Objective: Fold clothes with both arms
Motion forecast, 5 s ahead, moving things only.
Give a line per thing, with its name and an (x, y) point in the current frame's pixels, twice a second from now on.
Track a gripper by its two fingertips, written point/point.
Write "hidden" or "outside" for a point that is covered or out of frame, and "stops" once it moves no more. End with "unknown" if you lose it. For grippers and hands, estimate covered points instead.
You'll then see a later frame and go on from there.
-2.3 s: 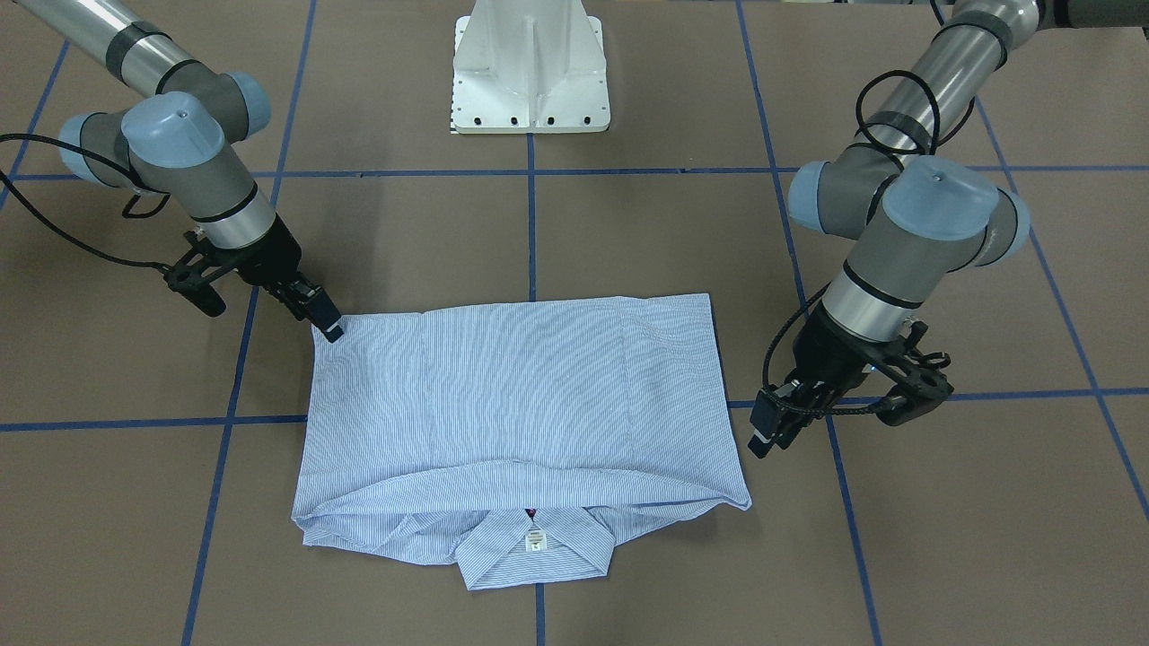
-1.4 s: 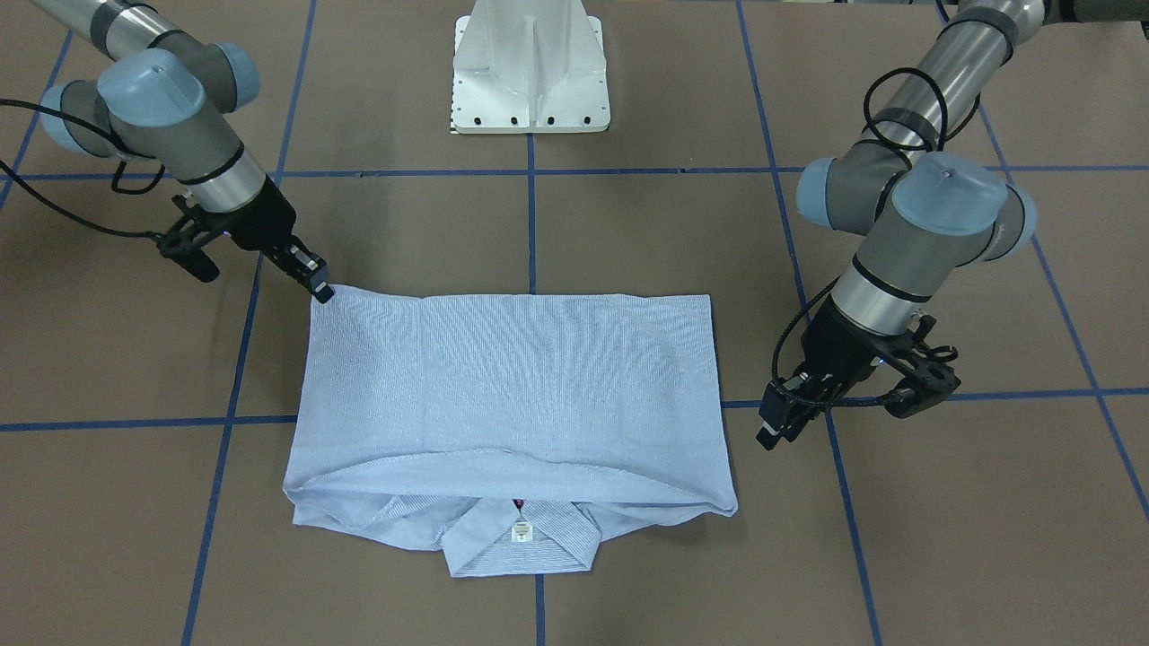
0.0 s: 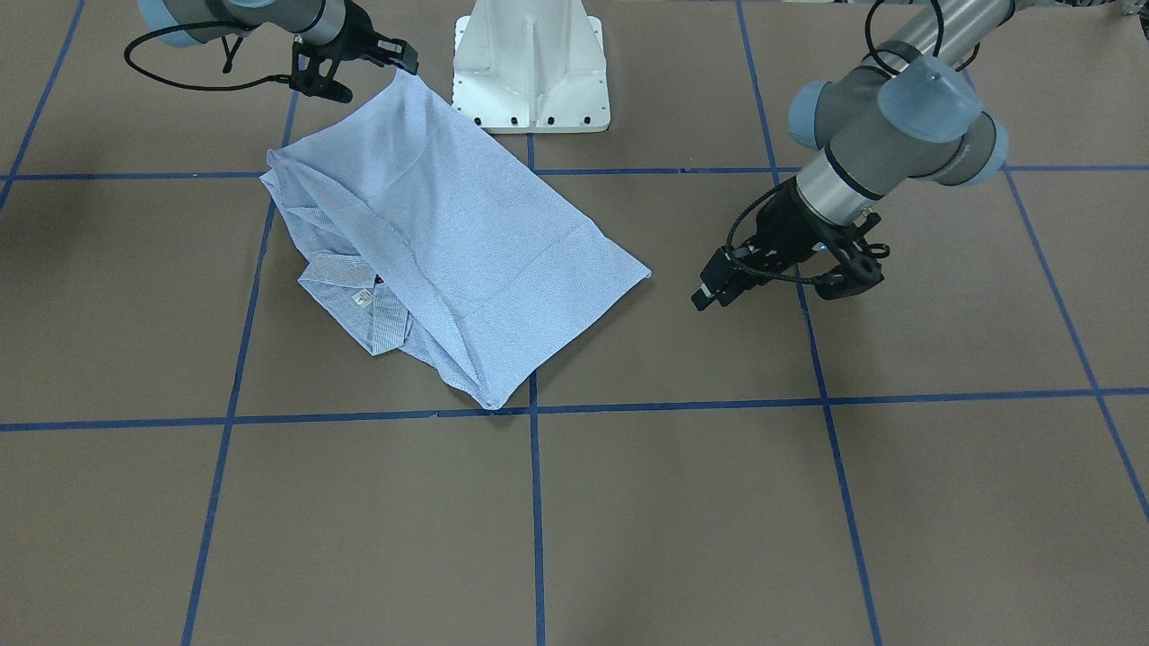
light blue striped shirt: (445, 239) (445, 239) (447, 240) (453, 247) (472, 267) (493, 299) (514, 331) (531, 359) stops
robot's left gripper: (724, 309)/(702, 312) (664, 276)/(641, 282) (647, 268)/(624, 275) (640, 272)/(628, 276) (650, 310)/(650, 310) (663, 438)/(663, 438) (665, 491)/(663, 492) (718, 416)/(688, 421) (729, 406)/(700, 411) stops
robot's right gripper: (415, 67)/(392, 62) (383, 149)/(342, 134) (375, 204)/(336, 185) (375, 211)/(337, 191) (374, 213)/(336, 193) (373, 218)/(336, 197) (407, 235)/(368, 217) (471, 232)/(424, 224) (502, 214)/(448, 222) (484, 213)/(451, 223) (471, 214)/(449, 220)

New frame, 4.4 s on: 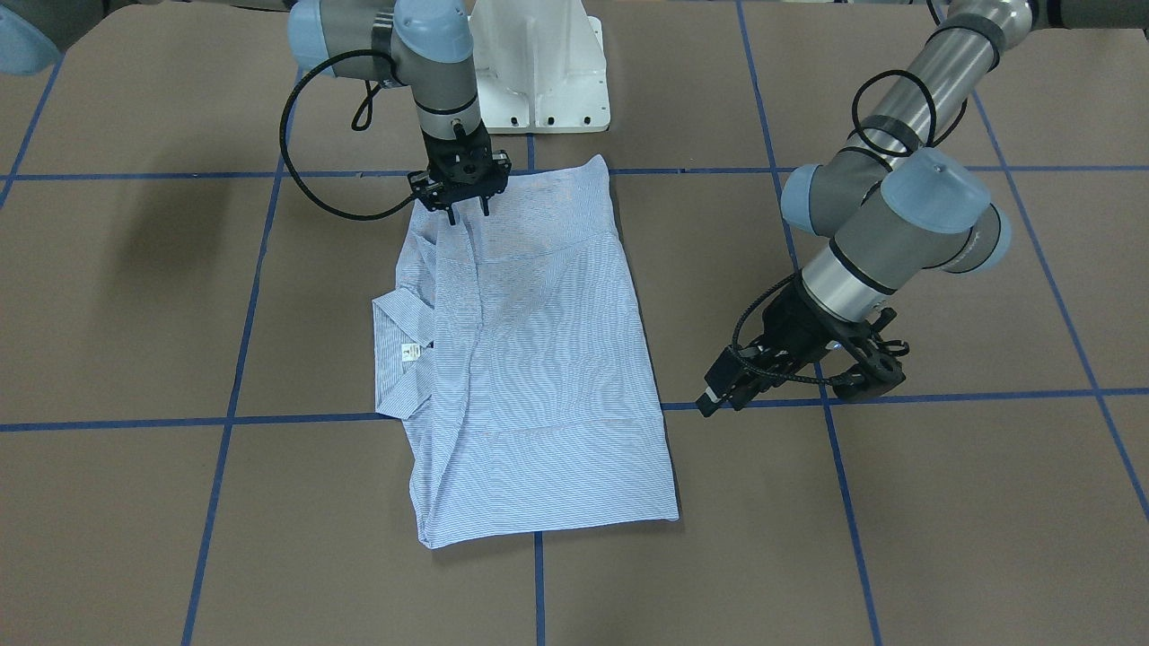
robot's right gripper: (487, 214)/(451, 224) (473, 213)/(448, 220) (457, 215)/(456, 215) (431, 208)/(431, 208) (400, 203)/(399, 203) (417, 197)/(390, 200) (450, 193)/(396, 183) (447, 203)/(407, 182) (440, 208)/(408, 187) stops

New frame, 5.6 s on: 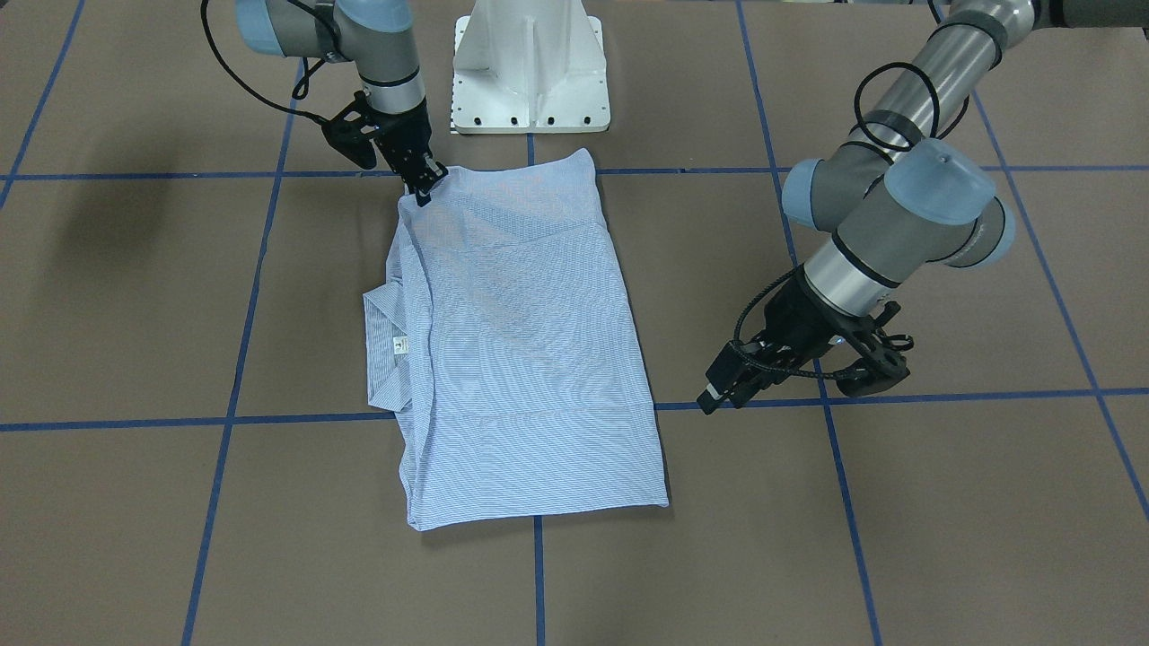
robot's left gripper: (732, 405)/(704, 409) (736, 398)/(707, 404) (742, 394)/(714, 399) (744, 392)/(716, 398) (745, 392)/(717, 398) (745, 392)/(717, 398) (744, 391)/(716, 397) (746, 386)/(718, 391) stops

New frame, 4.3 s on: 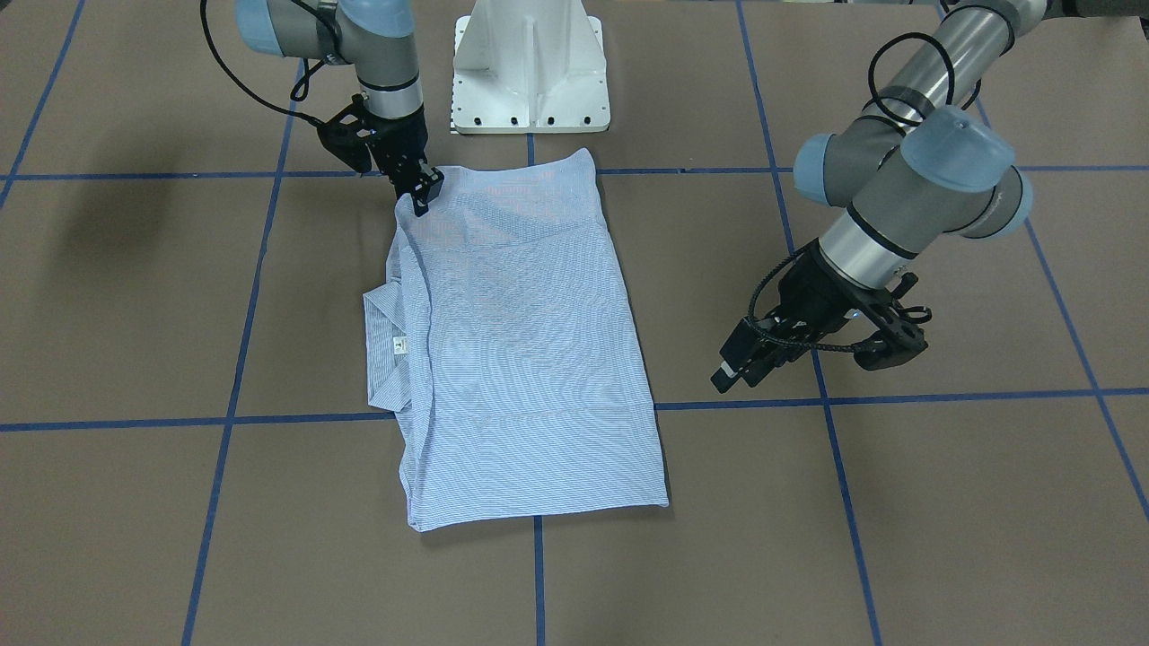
robot's left gripper: (746, 383)/(718, 388) (747, 383)/(719, 388) (751, 373)/(723, 377) (715, 334)/(691, 339) (659, 236)/(637, 240) (622, 188)/(600, 193) (605, 164)/(583, 169) (597, 159)/(578, 163) (583, 161)/(583, 161) (573, 137)/(572, 137) (574, 137)/(574, 137)
robot's right gripper: (423, 216)/(406, 204) (419, 208)/(418, 208) (420, 197)/(420, 197) (414, 190)/(414, 189) (414, 188)/(413, 188) (415, 188)/(414, 187) (415, 187)/(415, 187) (414, 188)/(414, 187) (413, 189)/(412, 189) (411, 186)/(411, 186) (392, 192)/(391, 191)

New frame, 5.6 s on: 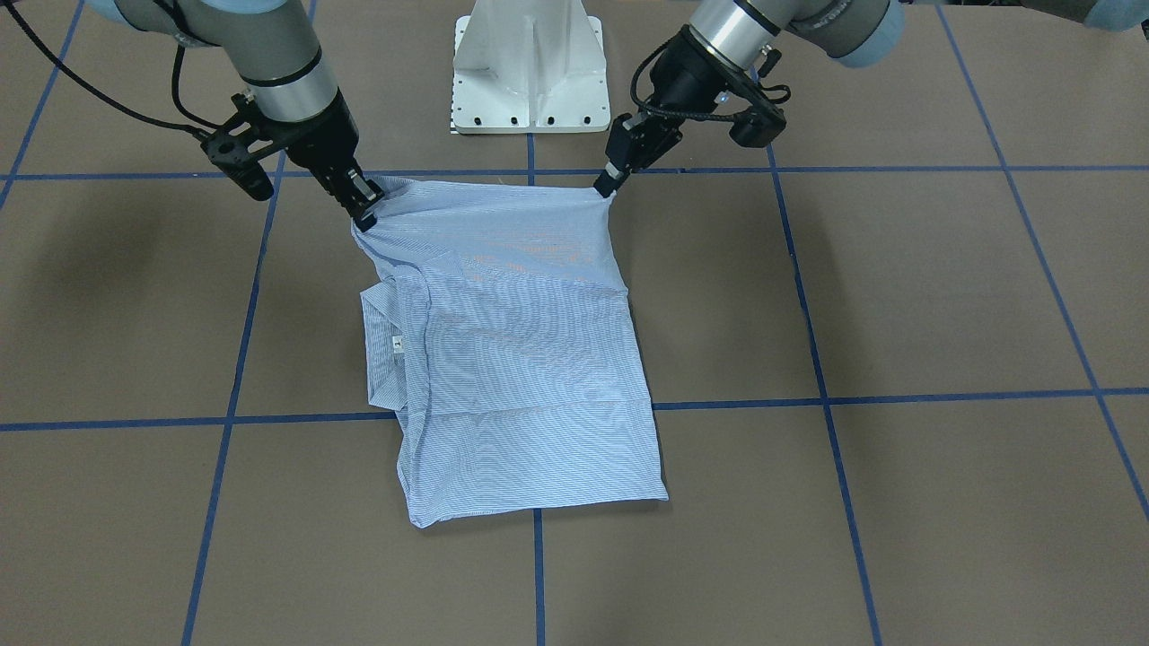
light blue striped shirt: (513, 353) (519, 383) (524, 413) (527, 427) (530, 434) stops
robot's left gripper: (608, 209)/(607, 209) (640, 306)/(639, 306) (651, 388)/(650, 388) (662, 449)/(662, 449) (679, 467)/(679, 468) (698, 479)/(693, 483) (730, 484)/(707, 502) (768, 472)/(744, 487) (821, 452)/(796, 463) (837, 448)/(814, 460) (862, 433)/(841, 448)
robot's right gripper: (368, 238)/(367, 238) (372, 313)/(371, 312) (368, 397)/(367, 396) (388, 467)/(387, 466) (419, 504)/(418, 503) (442, 534)/(428, 525) (481, 549)/(423, 510) (523, 465)/(465, 435) (539, 426)/(482, 427) (531, 396)/(487, 414) (517, 379)/(490, 399)

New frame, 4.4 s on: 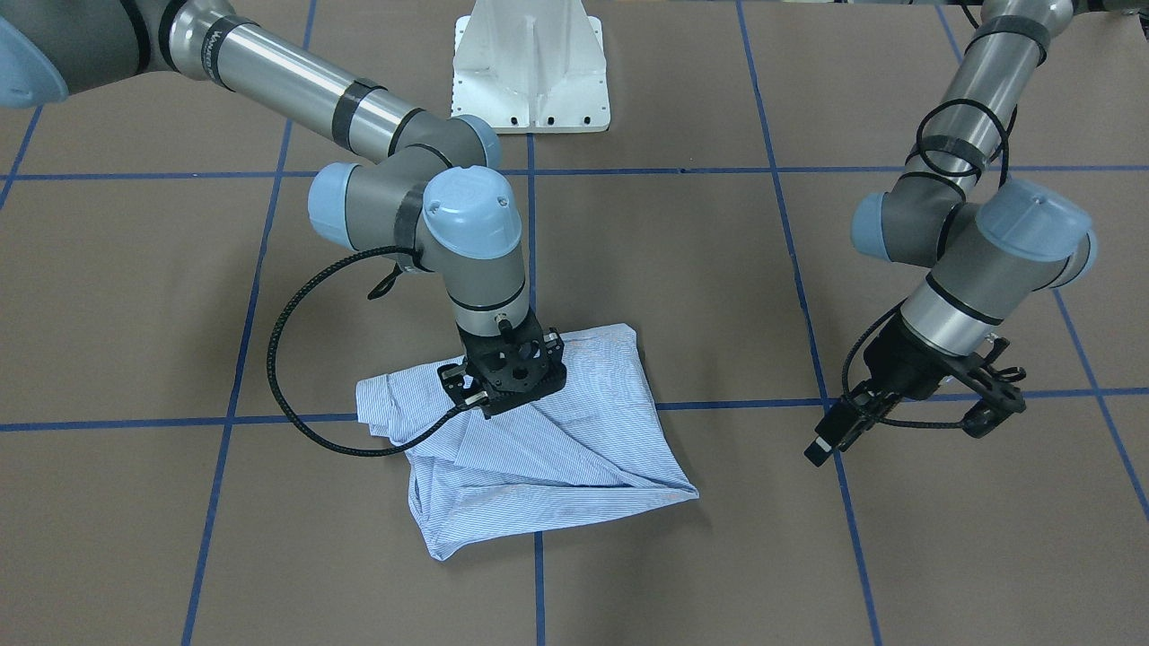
robot's left gripper: (835, 448)/(811, 460) (858, 435)/(837, 450) (878, 430)/(859, 446) (878, 429)/(859, 445) (879, 428)/(859, 444) (879, 428)/(860, 444) (880, 428)/(861, 444) (882, 427)/(863, 443) (885, 426)/(866, 442) (886, 423)/(866, 438) (908, 409)/(882, 415)
robot's right gripper: (534, 400)/(488, 416) (517, 381)/(486, 401) (519, 378)/(500, 393) (510, 392)/(498, 402) (499, 403)/(499, 403) (483, 448)/(483, 448) (458, 509)/(458, 509) (456, 540)/(455, 541) (450, 551)/(443, 556) (431, 564)/(377, 600) (365, 557)/(281, 597)

